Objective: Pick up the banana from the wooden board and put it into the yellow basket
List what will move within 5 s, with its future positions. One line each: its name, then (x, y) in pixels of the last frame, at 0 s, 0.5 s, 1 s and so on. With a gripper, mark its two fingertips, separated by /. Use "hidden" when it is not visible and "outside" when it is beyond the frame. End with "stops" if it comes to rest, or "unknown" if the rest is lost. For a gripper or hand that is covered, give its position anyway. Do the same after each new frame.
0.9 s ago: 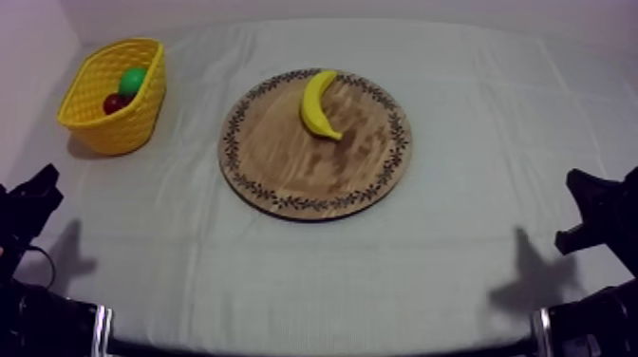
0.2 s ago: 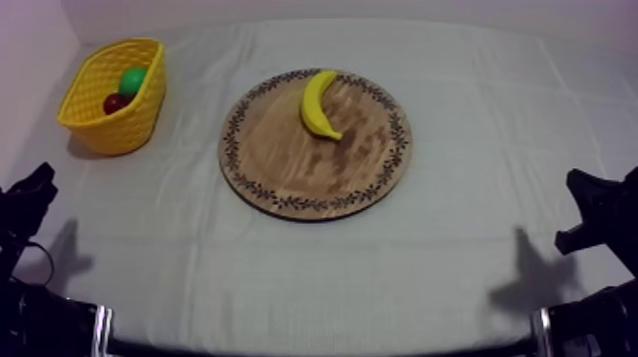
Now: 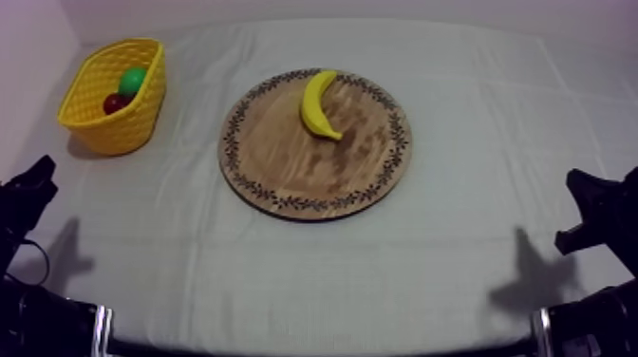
yellow banana: (315, 105) (315, 105) (315, 105) (315, 105) (315, 105) (315, 105) (315, 105) (315, 105) (314, 94) (305, 45) hidden
robot's left gripper: (50, 163)/(50, 163) (32, 101)/(32, 101) (63, 12)/(63, 12) (180, 20)/(180, 20) (244, 30)/(265, 32) (259, 44)/(320, 52) (274, 87)/(330, 98) (282, 101)/(329, 111) (293, 96)/(314, 100) (266, 7)/(290, 10) outside

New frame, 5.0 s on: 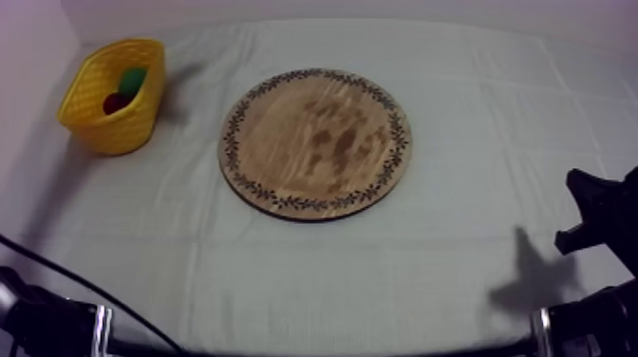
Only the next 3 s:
yellow banana: hidden (104, 35) (115, 95) (116, 99) (117, 104) stops
robot's left gripper: outside (82, 47)/(104, 44) (60, 73)/(103, 64) (50, 44)/(64, 41) (38, 101)/(38, 101) (68, 184)/(68, 184) (64, 178)/(64, 178)

